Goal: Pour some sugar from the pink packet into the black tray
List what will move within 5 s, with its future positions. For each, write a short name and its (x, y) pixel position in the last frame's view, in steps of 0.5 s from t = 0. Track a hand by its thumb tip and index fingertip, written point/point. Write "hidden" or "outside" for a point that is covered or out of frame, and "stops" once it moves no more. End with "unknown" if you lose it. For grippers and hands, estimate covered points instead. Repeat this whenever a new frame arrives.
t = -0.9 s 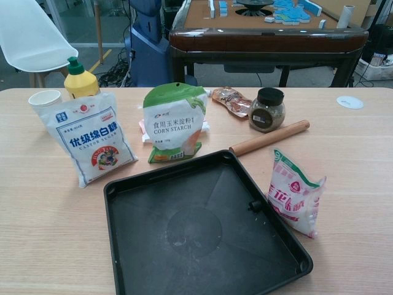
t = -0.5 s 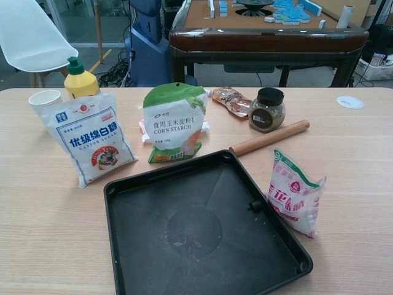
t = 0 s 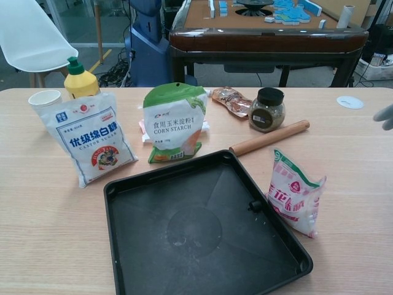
pink and white sugar packet: (295, 195) (295, 195) (295, 195) (295, 195) (294, 197) (284, 183) (277, 158) (275, 158) (265, 153) (254, 150) (258, 156)
five-fingered robot hand: (392, 172)/(374, 119) (341, 202)/(304, 150) (321, 212)/(292, 163) (307, 219)/(287, 173) (299, 220)/(288, 181) (298, 197)/(283, 169) (297, 168)/(281, 143) (298, 157)/(278, 140) (289, 147)/(270, 133) (275, 141)/(260, 130) (280, 149)/(265, 137)

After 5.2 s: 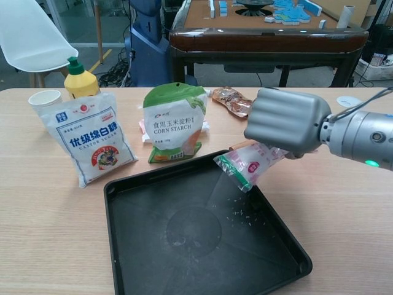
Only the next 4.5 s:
pink and white sugar packet: (262, 159) (274, 159) (288, 156) (303, 160) (292, 189) (286, 200) (289, 201) (289, 198) (287, 193) (287, 192)
five-fingered robot hand: (285, 155)/(269, 141) (290, 168)/(284, 148) (296, 174)/(307, 155) (310, 179)/(315, 157) (301, 206)/(301, 187) (301, 214)/(297, 195) (303, 217)/(274, 161) (280, 204)/(251, 158) (275, 194)/(247, 157) (293, 197)/(257, 130)

